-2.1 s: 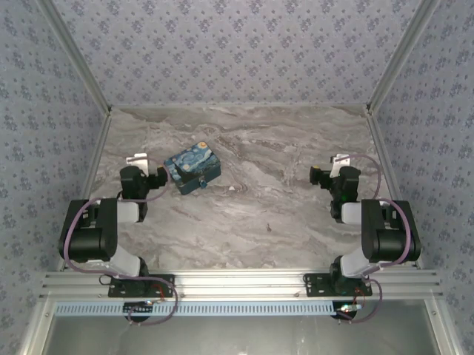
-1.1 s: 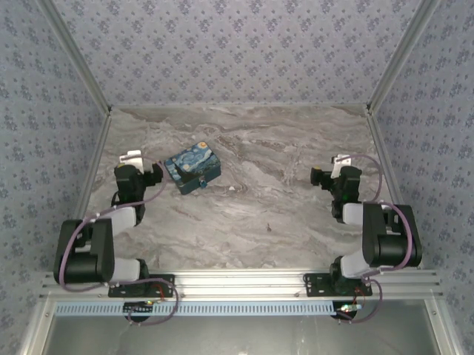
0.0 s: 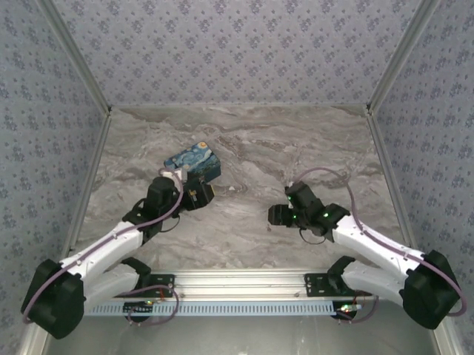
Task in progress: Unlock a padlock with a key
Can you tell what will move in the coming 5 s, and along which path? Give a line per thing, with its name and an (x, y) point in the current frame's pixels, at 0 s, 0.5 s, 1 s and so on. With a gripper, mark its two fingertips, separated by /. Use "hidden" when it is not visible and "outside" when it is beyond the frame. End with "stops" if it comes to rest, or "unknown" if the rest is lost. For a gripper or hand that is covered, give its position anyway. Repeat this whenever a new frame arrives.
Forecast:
robot's left gripper: (192, 192)/(210, 187) (198, 189)/(217, 184) (198, 188)/(217, 183) (196, 189)/(216, 184) (195, 190)/(215, 184) (198, 184)/(216, 177) (216, 175)/(225, 171) (236, 179)/(243, 176) (235, 183)/(241, 175) (234, 187)/(238, 175) (234, 181)/(241, 172)
robot's right gripper: (273, 216)/(289, 216) (264, 225)/(274, 223) (267, 227)/(276, 225) (267, 230)/(273, 228) (269, 228)/(269, 228) (269, 217)/(269, 217) (263, 195)/(264, 195) (260, 194)/(261, 194) (266, 190)/(267, 190) (270, 182)/(270, 182) (273, 181)/(273, 181)

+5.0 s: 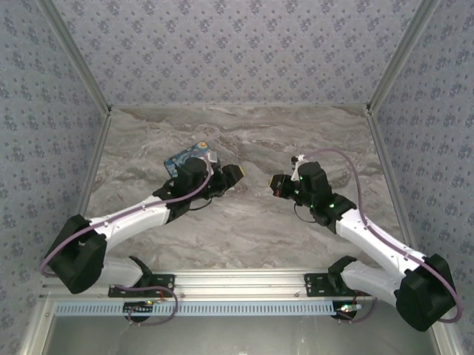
small metal key: hidden hidden (250, 168) (245, 175) (245, 183) (245, 189) (241, 195) (240, 197) (239, 197) (240, 195) (250, 183)
robot's left gripper: (234, 179)/(243, 170) (239, 164)/(250, 181) (243, 166)/(251, 182) (246, 171)/(250, 177) (247, 173)/(247, 173) (241, 187)/(241, 187) (238, 193)/(238, 193) (237, 197)/(237, 197) (237, 197)/(237, 197) (236, 190)/(237, 202) (214, 165)/(225, 176)
robot's right gripper: (273, 180)/(273, 180) (265, 161)/(265, 161) (252, 170)/(252, 170) (250, 172)/(250, 172) (251, 174)/(251, 174) (264, 183)/(274, 174) (254, 211)/(256, 198) (247, 205)/(248, 196) (240, 200)/(240, 196) (246, 195)/(246, 194) (252, 183)/(253, 183)

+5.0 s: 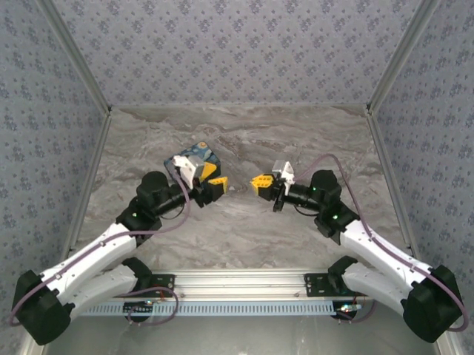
small metal key: (250, 182) (252, 162) (247, 154) (242, 151) (242, 155) (243, 159) (244, 163) (244, 167) (243, 168) (242, 170) (258, 176)
robot's left gripper: (214, 165)/(225, 175) (225, 148)/(229, 146) (231, 143)/(232, 141) (233, 143)/(234, 142) (235, 143)/(235, 143) (235, 148)/(235, 148) (240, 159)/(240, 159) (240, 161)/(240, 161) (240, 161)/(240, 161) (237, 159)/(239, 162) (200, 145)/(222, 148)
robot's right gripper: (252, 183)/(253, 182) (255, 164)/(255, 164) (249, 157)/(249, 157) (243, 154)/(243, 154) (242, 153)/(242, 153) (250, 158)/(254, 155) (255, 162)/(261, 155) (245, 169)/(247, 163) (243, 170)/(245, 167) (246, 171)/(246, 170) (265, 175)/(265, 175)

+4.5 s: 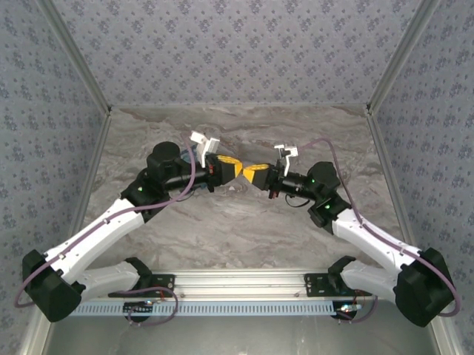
blue Starry Night box: (193, 168) (193, 168) (193, 168) (193, 168) (194, 168) (210, 167) (226, 175) (240, 181) (241, 179) stops
small metal key: (242, 170) (258, 176) (273, 182) (281, 185) (283, 185) (295, 184) (304, 187) (310, 190) (301, 192) (293, 193) (284, 193)
robot's left gripper: (238, 160)/(240, 162) (203, 145)/(224, 149) (203, 155)/(224, 156) (210, 157)/(230, 159) (214, 161)/(233, 164) (224, 167)/(243, 172) (235, 181)/(253, 187) (251, 187)/(269, 195) (253, 180)/(272, 189) (221, 185)/(240, 191) (225, 197)/(242, 199)
robot's right gripper: (245, 171)/(245, 170) (263, 174)/(263, 174) (281, 188)/(282, 188) (284, 190)/(284, 190) (285, 190)/(285, 190) (296, 188)/(297, 188) (308, 191)/(309, 191) (313, 195)/(314, 195) (310, 197)/(310, 197) (294, 199)/(294, 199) (285, 198)/(285, 198)

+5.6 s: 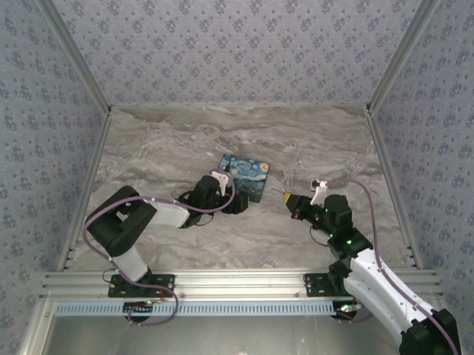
small metal key: (284, 192) (284, 192) (284, 192) (284, 192) (284, 192) (281, 195) (271, 205) (263, 208) (258, 203) (254, 199) (251, 196)
robot's left gripper: (230, 195)/(247, 197) (233, 192)/(248, 194) (237, 191)/(250, 194) (239, 193)/(250, 194) (239, 191)/(248, 192) stops
robot's right gripper: (287, 196)/(287, 196) (287, 196)/(287, 196) (287, 196)/(287, 196) (287, 196)/(287, 196) (287, 196)/(287, 196) (286, 198)/(286, 198) (273, 210)/(274, 210) (264, 210)/(265, 210) (259, 203)/(260, 202) (255, 198)/(255, 197) (254, 197)/(254, 197)

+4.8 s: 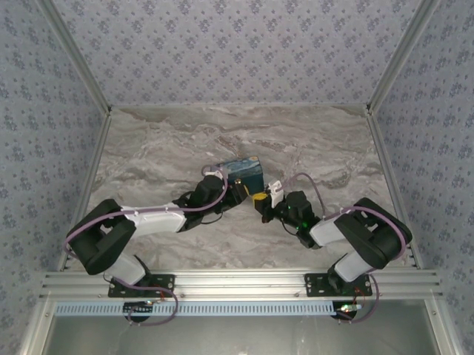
small metal key: (251, 196) (251, 196) (251, 195) (251, 195) (248, 194) (247, 193) (245, 191) (245, 191) (247, 196) (245, 202) (241, 204)
robot's left gripper: (242, 191)/(246, 189) (242, 191)/(246, 189) (242, 191)/(246, 189) (243, 191)/(246, 188) (241, 191)/(244, 188) (240, 190)/(244, 187) (239, 188)/(243, 185) (239, 188)/(242, 185) (241, 196)/(246, 192) (236, 198)/(248, 191) (216, 177)/(231, 171)
robot's right gripper: (254, 198)/(254, 197) (255, 197)/(255, 197) (255, 197)/(255, 197) (254, 197)/(254, 197) (251, 196)/(252, 196) (250, 195)/(250, 195) (246, 192)/(247, 192) (246, 191)/(246, 191) (248, 200)/(248, 200) (244, 203)/(244, 203) (243, 205)/(243, 205)

